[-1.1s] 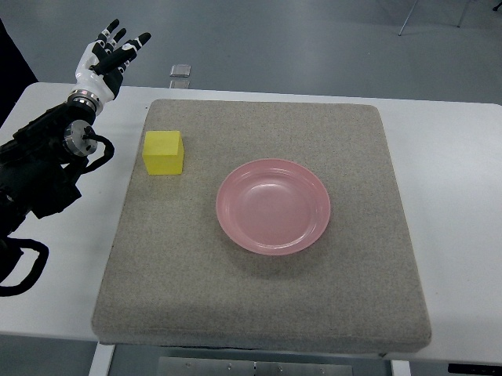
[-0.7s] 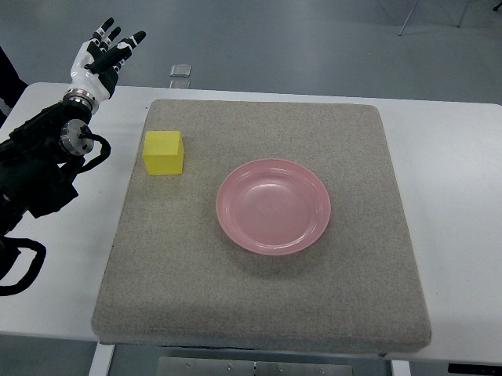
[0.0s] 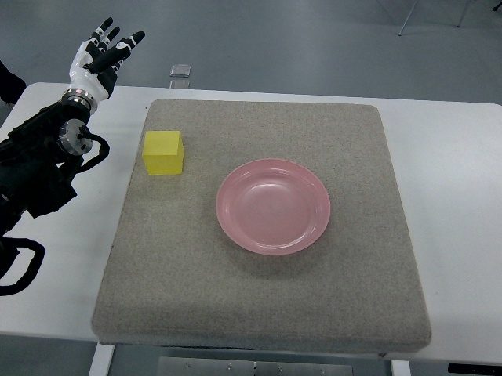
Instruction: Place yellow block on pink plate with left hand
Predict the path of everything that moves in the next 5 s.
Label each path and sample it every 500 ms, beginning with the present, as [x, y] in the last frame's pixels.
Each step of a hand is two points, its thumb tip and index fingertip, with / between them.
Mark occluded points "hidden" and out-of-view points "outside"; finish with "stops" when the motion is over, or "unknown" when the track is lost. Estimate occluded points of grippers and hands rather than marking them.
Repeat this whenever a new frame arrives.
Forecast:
yellow block: [163, 153] [163, 153] [163, 153] [163, 153] [163, 153] [163, 153] [163, 153] [163, 152] [162, 151] [160, 146] [174, 132]
black and white robot hand: [143, 34]/[111, 19] [162, 41]/[130, 21] [180, 68]/[162, 33] [197, 101]/[197, 48] [181, 128]/[203, 73] [152, 156]/[190, 105] [145, 168]/[186, 122] [147, 172]/[184, 131] [154, 167]/[182, 136] [159, 158]/[180, 135] [172, 145]/[194, 121]

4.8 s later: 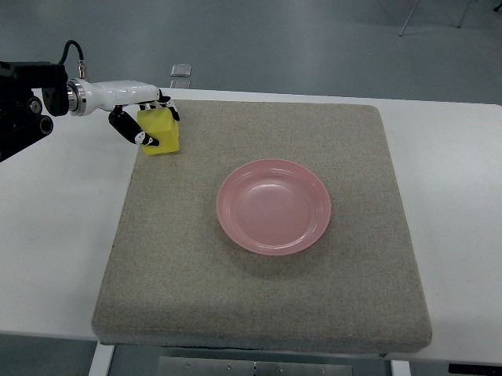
yellow block: [158, 131] [198, 135] [243, 156] [264, 176] [268, 193] [268, 202] stops
black and white robot hand: [158, 143]/[178, 120] [195, 148]/[219, 124] [237, 171]/[267, 147] [257, 190]/[288, 169] [261, 206]/[292, 187] [255, 214]/[298, 184] [236, 189]/[285, 146] [208, 139]/[243, 87] [187, 100]/[192, 46] [181, 82]/[158, 42] [172, 58]/[143, 27]

